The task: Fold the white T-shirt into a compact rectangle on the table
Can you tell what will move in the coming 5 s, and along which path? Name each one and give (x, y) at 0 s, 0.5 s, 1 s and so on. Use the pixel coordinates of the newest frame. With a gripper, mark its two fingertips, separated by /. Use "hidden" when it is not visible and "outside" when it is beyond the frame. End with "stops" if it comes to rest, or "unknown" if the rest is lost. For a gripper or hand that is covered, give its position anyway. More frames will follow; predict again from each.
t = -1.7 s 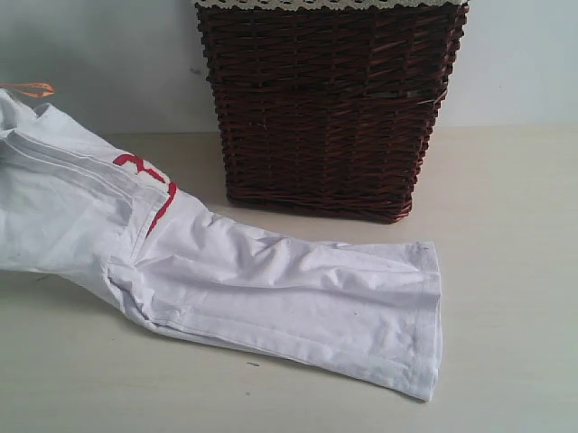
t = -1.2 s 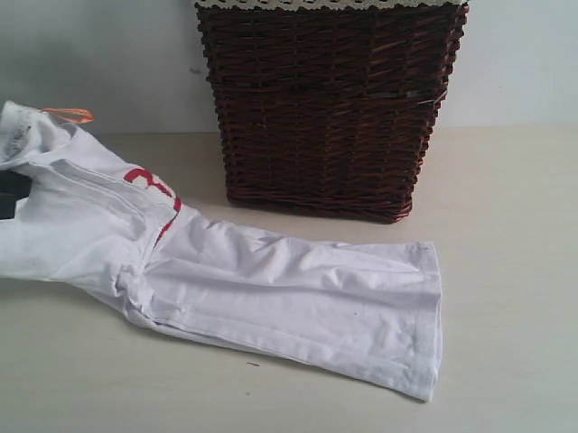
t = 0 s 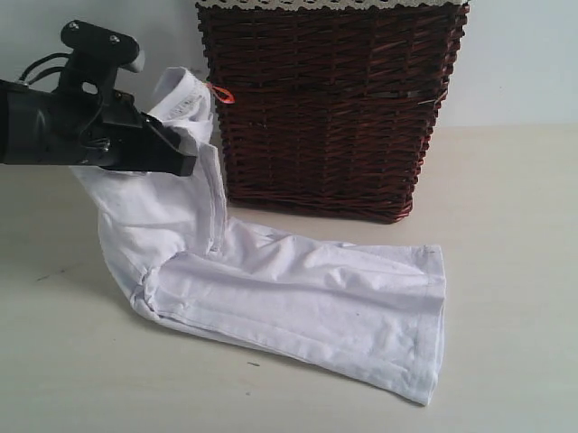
white T-shirt with red lettering: (260, 268) (324, 298) (416, 319) (433, 331) (434, 335) (435, 339) (435, 342) (435, 343) (435, 343) (408, 340) (349, 334)
robot's left gripper: (173, 139)/(182, 143) (305, 231)/(312, 238) (414, 262)/(423, 271) (446, 288)/(489, 332) (450, 250)/(519, 299) (358, 212)/(397, 227) (450, 376)/(450, 376) (417, 299)/(417, 300) (393, 327)/(394, 328) (331, 338)/(331, 339) (244, 325)/(245, 325)

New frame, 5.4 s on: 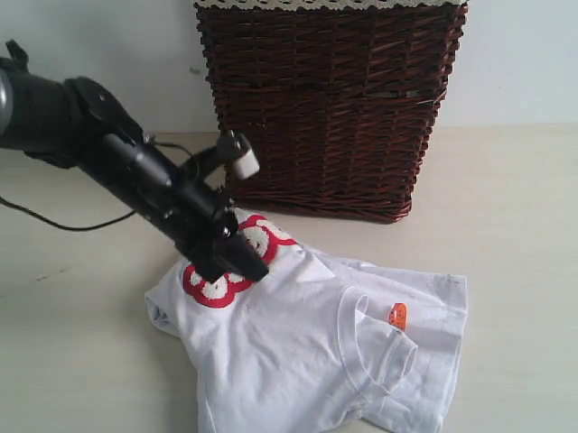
white T-shirt with red lettering: (305, 330) (305, 330) (305, 330) (305, 330) (305, 330) (301, 331) (280, 338) (259, 344) (242, 349) stops
robot's left gripper: (265, 275)/(265, 275) (371, 317)/(371, 317) (365, 362)/(364, 363) (388, 310)/(388, 311) (310, 224)/(311, 225) (225, 280)/(225, 280) (155, 343)/(155, 343) (32, 61)/(33, 61) outside outside outside

